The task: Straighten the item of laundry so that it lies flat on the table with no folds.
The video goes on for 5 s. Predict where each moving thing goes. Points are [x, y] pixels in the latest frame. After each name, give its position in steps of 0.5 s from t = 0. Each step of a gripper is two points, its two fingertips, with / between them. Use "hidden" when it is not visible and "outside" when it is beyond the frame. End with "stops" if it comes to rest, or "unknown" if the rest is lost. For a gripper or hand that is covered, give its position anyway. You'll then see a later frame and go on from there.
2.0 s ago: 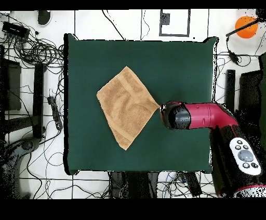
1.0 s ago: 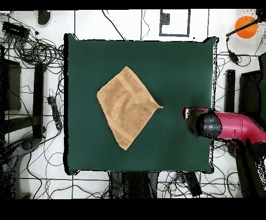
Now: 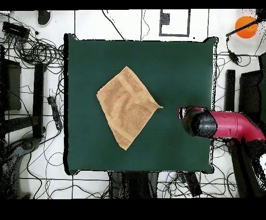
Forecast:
gripper: [185, 109]/[193, 109] [179, 107]/[188, 107] [176, 107]/[185, 106] [175, 106]/[183, 106] [172, 106]/[180, 105] [171, 106]/[179, 105] [173, 105]/[182, 104] [170, 105]/[179, 104] [167, 103]/[175, 102] stops

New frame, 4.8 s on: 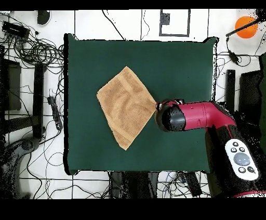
gripper: [166, 103]/[175, 102] [165, 103]/[174, 102] [165, 104]/[174, 102] [169, 105]/[177, 103] [169, 104]/[177, 102] [167, 102]/[176, 99] [165, 99]/[174, 96] [165, 98]/[174, 95] [164, 98]/[172, 95] [160, 97]/[168, 93] [156, 96]/[164, 93]

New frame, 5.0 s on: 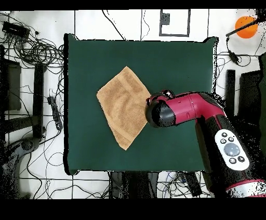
gripper: [156, 96]/[164, 93] [155, 96]/[163, 93] [153, 96]/[161, 92] [154, 100]/[162, 96] [155, 106]/[163, 103] [155, 108]/[163, 104] [157, 103]/[165, 99] [154, 98]/[162, 94] [152, 99]/[160, 95] [152, 104]/[160, 100] [151, 99]/[159, 96]

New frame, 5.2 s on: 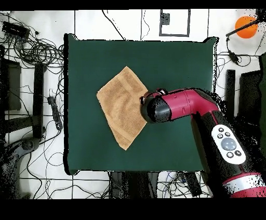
gripper: [149, 96]/[157, 93] [148, 94]/[156, 91] [148, 94]/[156, 90] [150, 94]/[158, 91] [152, 95]/[160, 91] [153, 96]/[161, 94] [148, 100]/[151, 99] [149, 102]/[149, 102] [150, 102]/[150, 102] [151, 102]/[151, 102] [152, 103]/[152, 103]

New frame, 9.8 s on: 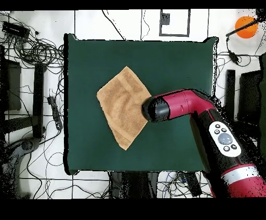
gripper: [154, 104]/[154, 104] [154, 104]/[154, 104] [154, 104]/[154, 104] [153, 104]/[155, 104] [150, 106]/[157, 102] [150, 105]/[158, 102] [150, 106]/[158, 103] [149, 108]/[157, 105] [149, 111]/[156, 107] [152, 109]/[153, 108] [153, 107]/[153, 107]

